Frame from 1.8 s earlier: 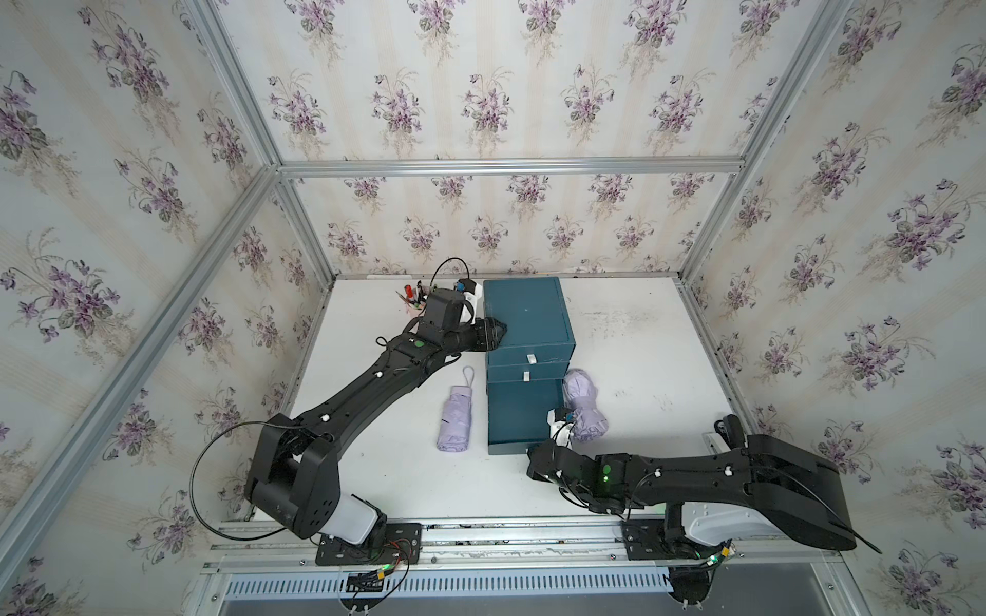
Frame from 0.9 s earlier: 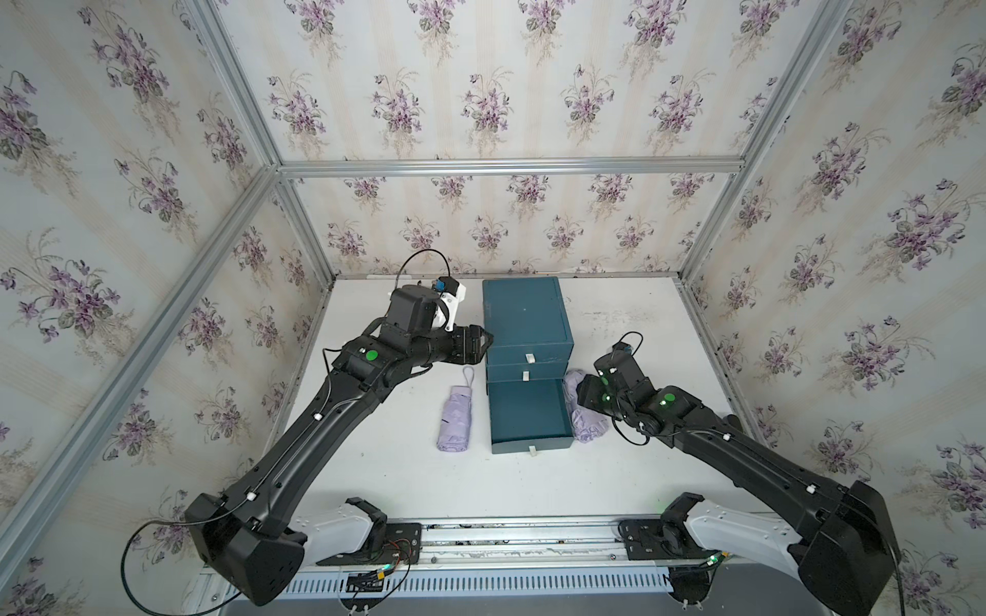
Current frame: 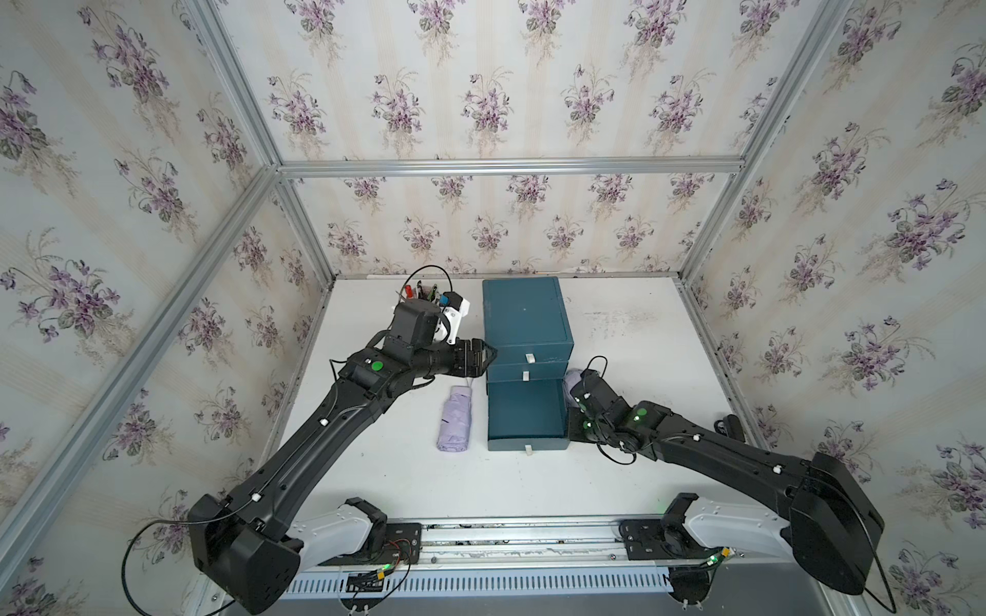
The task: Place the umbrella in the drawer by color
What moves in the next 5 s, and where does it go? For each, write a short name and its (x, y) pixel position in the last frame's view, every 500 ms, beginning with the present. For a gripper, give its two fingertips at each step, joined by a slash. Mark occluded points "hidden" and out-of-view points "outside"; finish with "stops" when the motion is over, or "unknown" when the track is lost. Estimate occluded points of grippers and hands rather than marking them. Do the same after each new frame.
crumpled lilac umbrella: (584, 405) (584, 405) (583, 405) (582, 405) (582, 405) (595, 383) (574, 359) (525, 360) (510, 361) stops
robot's left gripper: (469, 350)/(496, 353) (470, 349)/(496, 352) (467, 348)/(495, 351) (465, 346)/(493, 350) (468, 351)/(496, 354) (471, 352)/(499, 355) (491, 356)/(517, 360) (505, 357)/(529, 358) (511, 356)/(523, 354) (515, 355)/(517, 355) (515, 349)/(518, 347)
robot's right gripper: (568, 424)/(569, 424) (570, 430)/(571, 430) (561, 412)/(588, 416) (571, 413)/(603, 421) (579, 421)/(599, 426) (597, 397)/(603, 399) (595, 369)/(597, 370) (529, 376)/(532, 375) (518, 380)/(521, 379) (520, 370)/(544, 366) (519, 379)/(534, 380)

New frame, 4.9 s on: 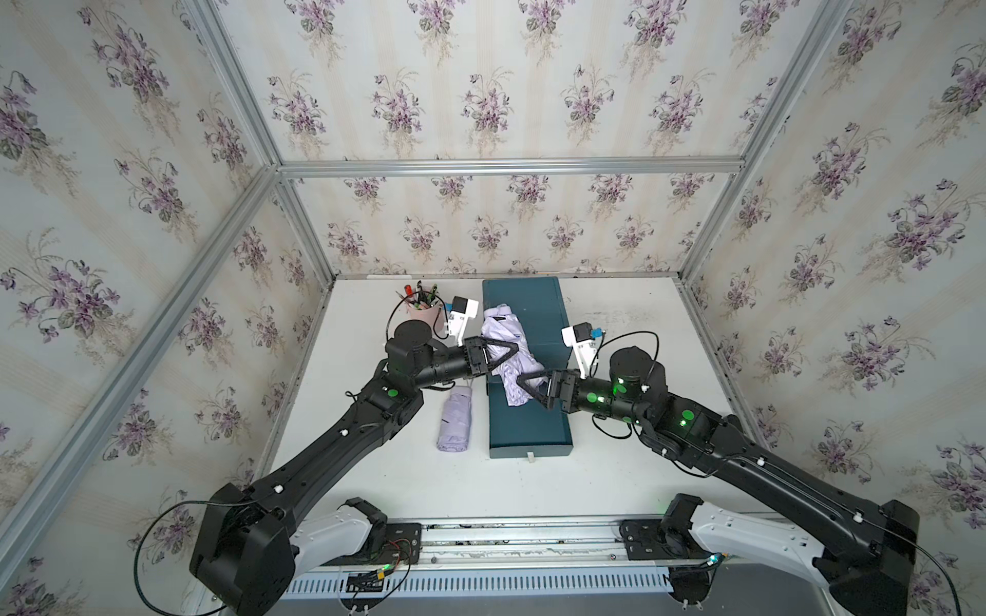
crumpled lilac umbrella: (510, 353) (511, 354) (512, 355) (519, 367) (527, 409) (522, 411) stops
robot's left gripper: (514, 349)/(517, 347) (516, 350)/(517, 349) (513, 351)/(517, 350) (486, 338)/(511, 338) (468, 345)/(503, 344) (464, 350)/(499, 350) (465, 341)/(501, 341) (461, 336)/(498, 336) (468, 333)/(500, 334) stops
robot's right gripper: (519, 379)/(538, 378) (520, 387)/(525, 388) (522, 385)/(524, 386) (532, 391)/(534, 391) (539, 431)/(543, 431) (531, 432)/(535, 433) (532, 432)/(536, 433) (535, 438)/(539, 439) (527, 422)/(531, 424) (526, 418)/(530, 420) (521, 412)/(525, 415)

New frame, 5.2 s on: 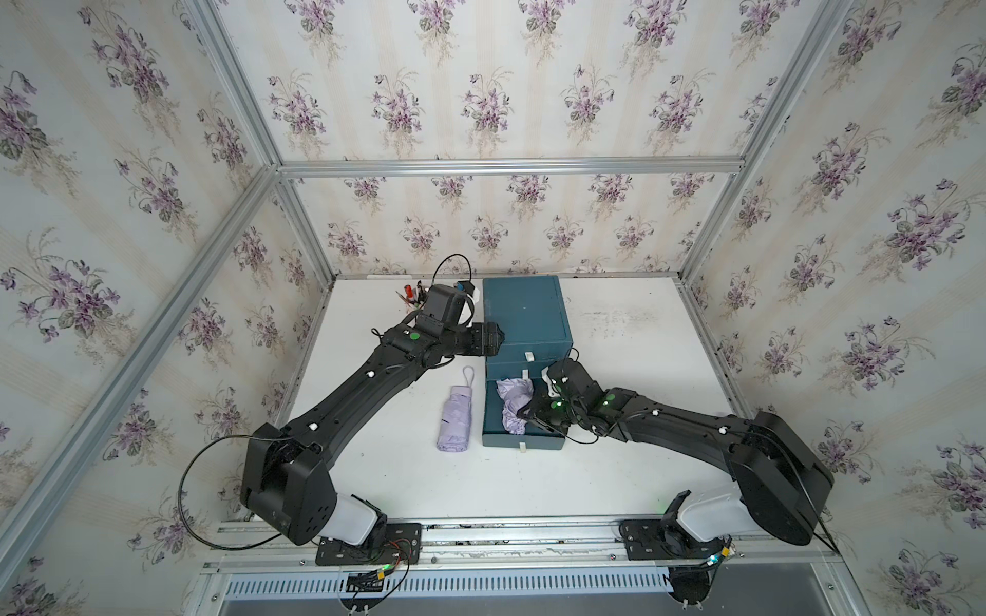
sleeved lilac umbrella: (454, 419) (454, 419) (454, 419) (454, 419) (454, 419) (458, 418) (461, 402) (464, 373) (495, 365) (508, 368) (509, 368)
robot's left gripper: (472, 338)/(503, 338) (467, 339)/(500, 339) (435, 349)/(472, 344) (417, 410)/(449, 395) (434, 418)/(458, 405) (450, 415)/(463, 408) (455, 408)/(459, 405) (445, 360)/(449, 358) (488, 356)/(492, 355) (501, 361)/(503, 360) (499, 359)/(501, 358)
robot's right gripper: (519, 415)/(523, 417) (519, 425)/(534, 430) (525, 421)/(545, 425) (519, 418)/(534, 421) (509, 421)/(516, 422) (518, 418)/(527, 420) (516, 411)/(524, 411) (507, 395)/(525, 395) (523, 386)/(542, 385) (513, 387)/(529, 383) (505, 395)/(515, 392)

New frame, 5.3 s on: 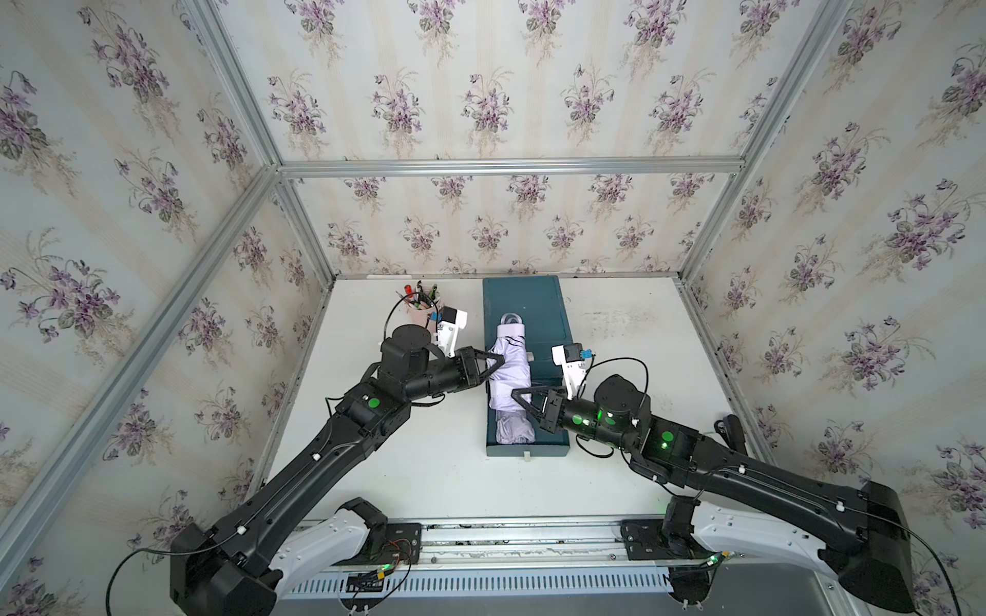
sleeved lilac umbrella: (510, 368) (523, 405) (533, 424) (538, 417) (540, 411) (539, 410) (538, 410) (535, 410) (537, 410) stops
robot's left gripper: (500, 360)/(502, 359) (466, 342)/(499, 337) (470, 348)/(503, 347) (467, 345)/(498, 347) (463, 350)/(492, 353) (466, 340)/(498, 343) (470, 327)/(505, 327) (473, 326)/(503, 327) (473, 328)/(503, 329) (459, 333)/(492, 332) (449, 329)/(484, 328)
robot's right gripper: (513, 394)/(516, 393) (534, 400)/(537, 399) (551, 446)/(556, 449) (544, 429)/(549, 433) (544, 417)/(548, 421) (542, 422)/(546, 426) (544, 416)/(549, 420) (541, 419)/(546, 421) (535, 412)/(549, 419) (531, 422)/(551, 424) (527, 455)/(547, 454)

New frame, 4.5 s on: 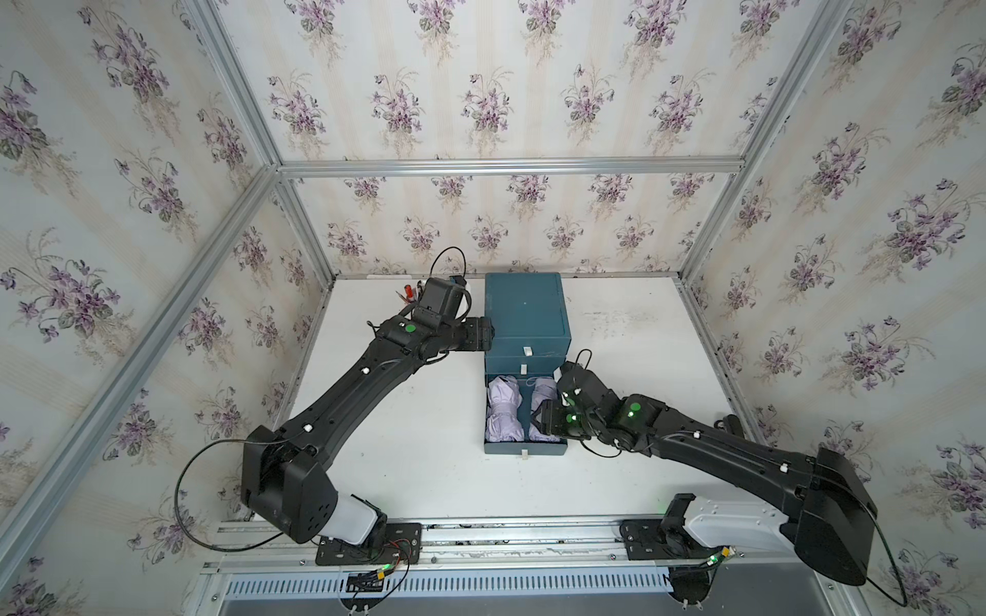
crumpled lilac umbrella: (504, 410) (504, 410) (504, 410) (503, 406) (502, 402) (505, 394) (504, 379) (504, 367) hidden hidden hidden
sleeved lilac umbrella: (544, 410) (544, 410) (544, 410) (543, 406) (543, 402) (544, 394) (545, 379) (545, 367) hidden hidden hidden
teal drawer: (524, 414) (524, 414) (524, 414) (523, 410) (522, 405) (525, 398) (524, 383) (522, 370) stops
robot's right gripper: (532, 419)/(551, 422) (526, 455)/(546, 453) (521, 459)/(544, 457) (513, 449)/(526, 448) (526, 441)/(527, 441) (530, 430)/(532, 430) (526, 412)/(531, 412) (510, 399)/(529, 395) (507, 385)/(527, 381) (513, 377)/(532, 374) (569, 336)/(582, 338)

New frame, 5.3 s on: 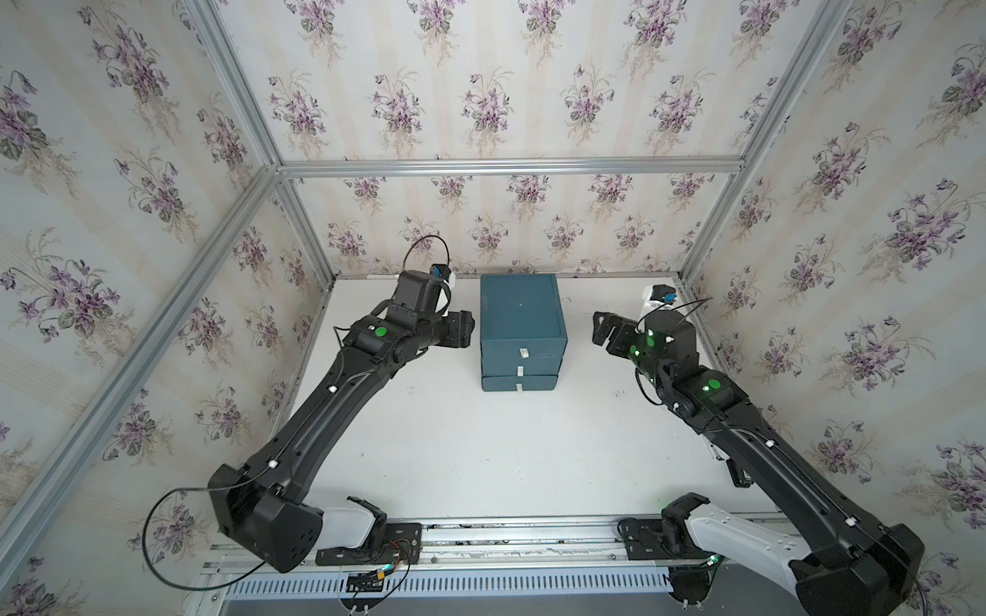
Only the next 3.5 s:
robot's left gripper: (443, 320)/(473, 323) (358, 320)/(406, 319) (332, 379)/(372, 372) (358, 363)/(397, 359) (370, 359)/(407, 359) stops
robot's right gripper: (595, 315)/(632, 326) (634, 329)/(674, 346) (683, 372)/(719, 400) (663, 362)/(699, 382) (639, 351)/(677, 360) stops

